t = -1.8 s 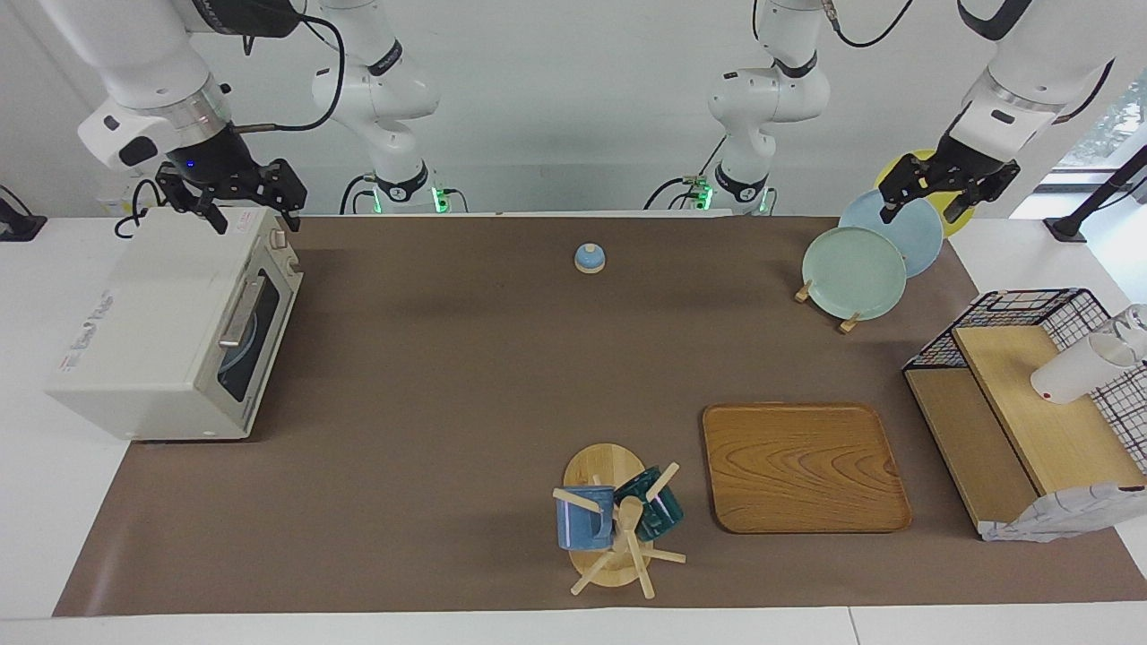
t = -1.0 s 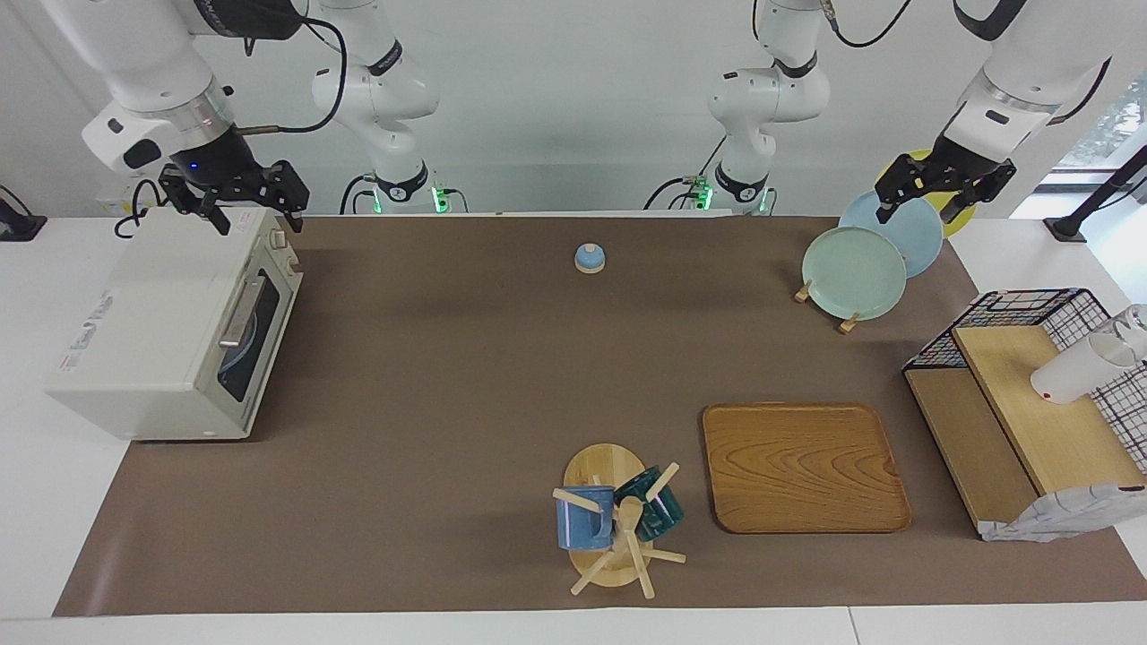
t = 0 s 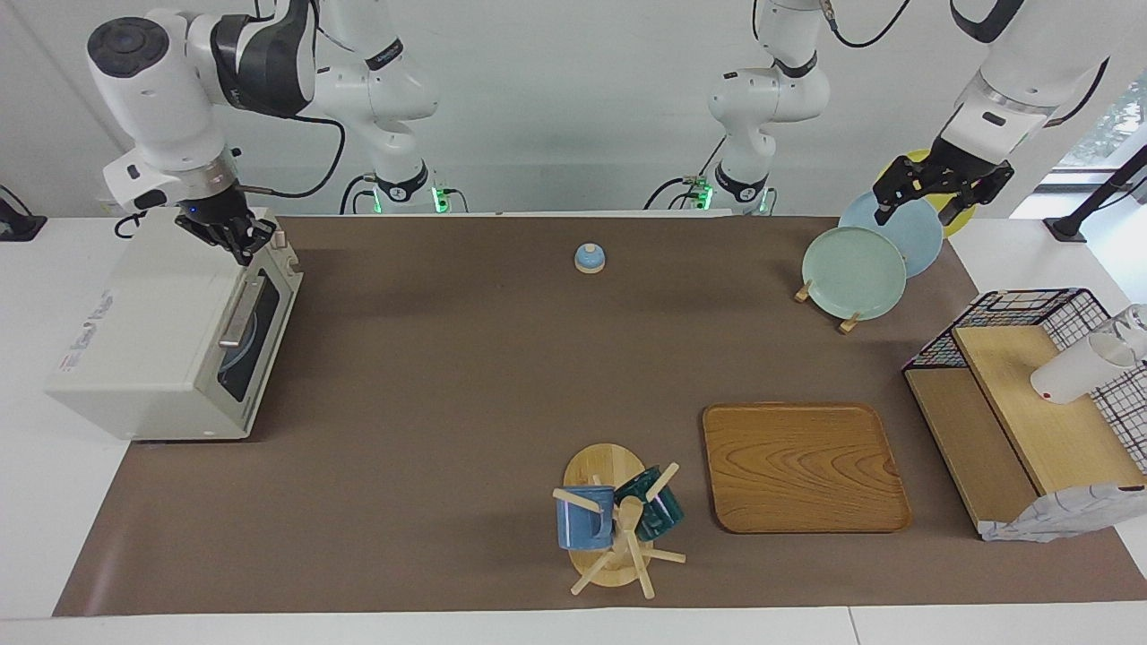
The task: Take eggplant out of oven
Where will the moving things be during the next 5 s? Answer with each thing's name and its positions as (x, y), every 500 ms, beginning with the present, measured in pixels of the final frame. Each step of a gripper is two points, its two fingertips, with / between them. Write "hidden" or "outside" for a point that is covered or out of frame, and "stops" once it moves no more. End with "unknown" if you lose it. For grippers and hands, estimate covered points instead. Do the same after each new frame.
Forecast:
toaster oven door: (253, 342) (253, 342) (253, 342) (259, 343) (275, 346) (291, 355) (301, 361) (298, 360) (288, 354) (298, 358) (310, 364)
light blue plate: (226, 335) (226, 335) (226, 335) (226, 335) (227, 335) (240, 336) (247, 338) (245, 338) (238, 336) (252, 339) (267, 342)
dark purple eggplant: hidden hidden hidden hidden hidden (228, 339) (230, 340) (229, 340) (221, 338) (253, 342) (285, 348)
robot's right gripper: (241, 265)/(242, 265) (241, 283)/(242, 283) (241, 289)/(242, 289) (266, 299)/(267, 300) (308, 312)/(308, 312) (349, 345)/(350, 345) (362, 359)/(363, 359) (355, 363)/(359, 363) (331, 345)/(361, 348) (356, 353)/(356, 353) (321, 344)/(347, 348)

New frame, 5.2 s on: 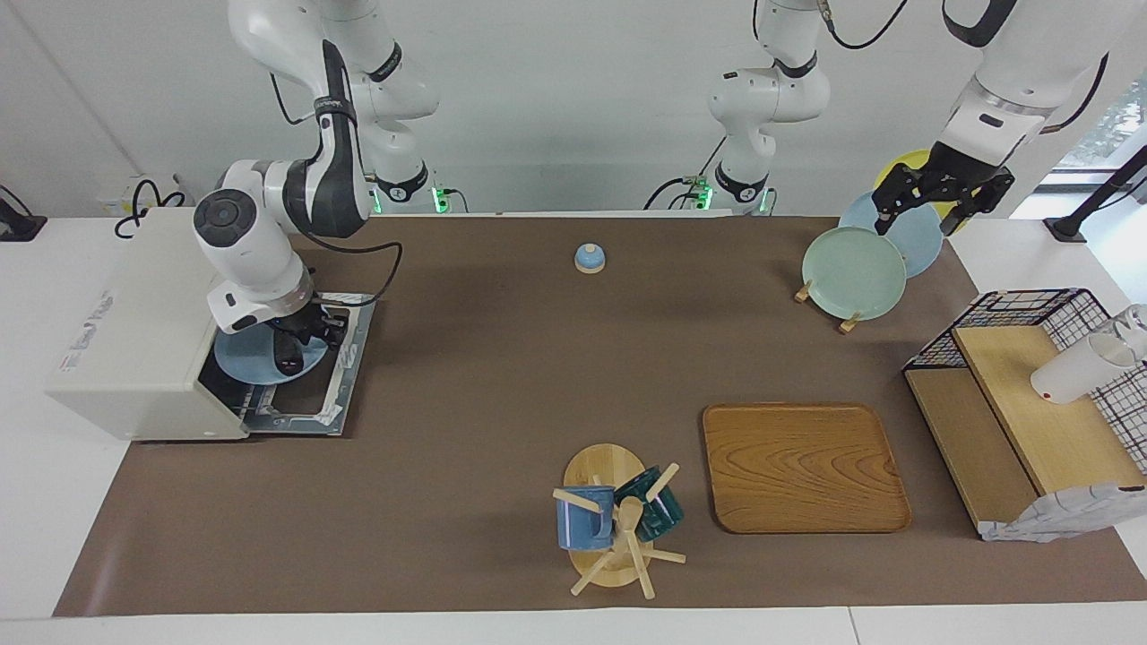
light blue plate: (267, 342) (267, 342) (330, 344) (460, 347) (554, 354) stops
dark purple eggplant: (285, 348) (285, 348) (340, 340) (467, 342) (560, 350) (566, 358) stops
robot's left gripper: (885, 229)/(945, 229) (886, 230)/(945, 229) (885, 232)/(945, 231) (887, 234)/(946, 232) (882, 235)/(942, 234) (862, 248)/(921, 246) (764, 297)/(816, 289) (615, 348)/(660, 332) (555, 371)/(594, 351) (548, 369)/(585, 349) (560, 366)/(572, 360)
robot's right gripper: (307, 341)/(334, 346) (313, 341)/(336, 345) (367, 333)/(369, 333) (532, 324)/(533, 324) (604, 348)/(606, 348) (577, 332)/(607, 335) (430, 313)/(430, 313) (382, 339)/(382, 339) (374, 344)/(374, 344) (372, 345)/(372, 345) (366, 339)/(366, 339)

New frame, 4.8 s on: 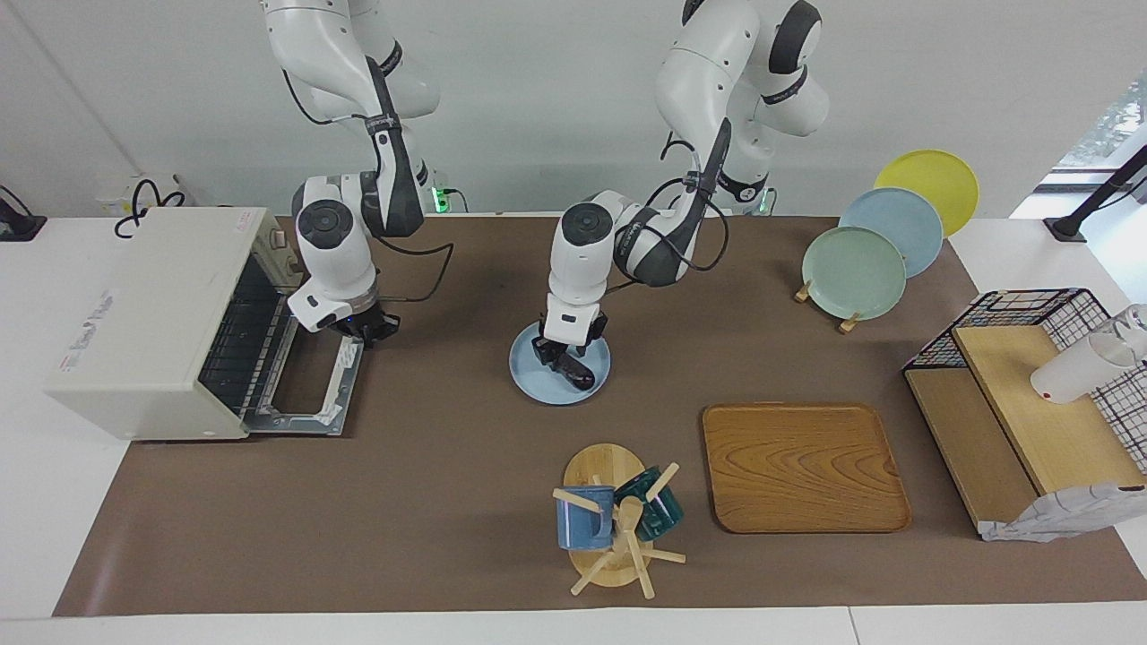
toaster oven door: (310, 364) (302, 359) (253, 342) stops
dark purple eggplant: (566, 358) (575, 364) (653, 401) (757, 430) (793, 450) (803, 458) stops
robot's left gripper: (554, 368)/(579, 355) (561, 367)/(573, 361) (641, 400)/(655, 394) (761, 429)/(776, 426) (795, 451)/(810, 449) (792, 455)/(811, 452) (785, 447)/(835, 439) (818, 364)/(873, 356) (820, 282)/(875, 276) (821, 263)/(874, 256) (826, 233)/(881, 226)
robot's right gripper: (369, 345)/(370, 345) (341, 319)/(342, 319) (255, 282)/(255, 282) (233, 223)/(252, 223) (211, 224)/(275, 222) (206, 227)/(273, 227) (199, 226)/(266, 226) (194, 215)/(261, 216) (202, 216)/(270, 215) stops

